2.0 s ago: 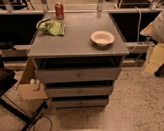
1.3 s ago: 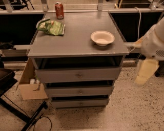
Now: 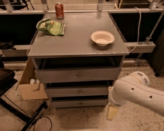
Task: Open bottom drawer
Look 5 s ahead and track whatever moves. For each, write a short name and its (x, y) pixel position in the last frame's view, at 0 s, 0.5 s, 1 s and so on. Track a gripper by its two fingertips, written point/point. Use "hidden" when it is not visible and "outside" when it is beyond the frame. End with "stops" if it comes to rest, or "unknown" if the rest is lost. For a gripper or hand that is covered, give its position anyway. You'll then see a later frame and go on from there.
robot gripper with yellow fingers: (109, 87)/(109, 119) (109, 86)/(108, 118) (104, 89)/(104, 120) (97, 96)/(99, 123) (96, 100)/(98, 125) (96, 100)/(99, 123) (95, 100)/(97, 122) (96, 100)/(97, 121) (96, 101)/(97, 120) (99, 98)/(99, 117) (101, 96)/(101, 113)

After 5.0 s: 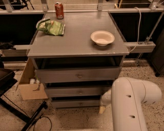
grey wooden drawer: (80, 102) (80, 102) (80, 102) (80, 102) (80, 102) (80, 103) (80, 104) (80, 105) stops
robot gripper with yellow fingers: (101, 96)/(101, 113) (100, 96)/(99, 113) (98, 97)/(97, 112) (97, 98)/(96, 110) (97, 100)/(97, 108) (98, 101)/(97, 107) (98, 103)/(98, 106) (99, 105)/(99, 108) (100, 106)/(100, 109) (100, 106)/(100, 109) (100, 107)/(100, 110)

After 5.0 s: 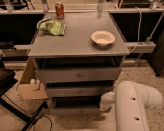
grey wooden drawer: (81, 106) (81, 107) (81, 107) (81, 107) (81, 107) (81, 108) (81, 108) (81, 108) (81, 108) (81, 110) (81, 112)
robot gripper with yellow fingers: (100, 107)/(100, 110) (101, 108)/(101, 111) (101, 109)/(101, 112) (101, 110)/(101, 113) (101, 110)/(101, 113) (101, 108)/(101, 115) (101, 104)/(101, 122) (102, 105)/(102, 122) (104, 109)/(105, 125) (105, 117)/(106, 124) (105, 119)/(106, 122)

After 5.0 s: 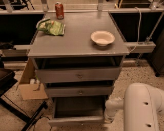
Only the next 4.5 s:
grey wooden drawer: (81, 112) (81, 114) (81, 116) stops
robot gripper with yellow fingers: (105, 119)/(106, 122) (106, 123)/(107, 126) (108, 127)/(109, 130) (109, 129)/(110, 130) (110, 129)/(111, 130) (110, 124)/(111, 130) (109, 119)/(111, 130) (109, 118)/(111, 130) (110, 118)/(112, 130) (110, 117)/(112, 130)

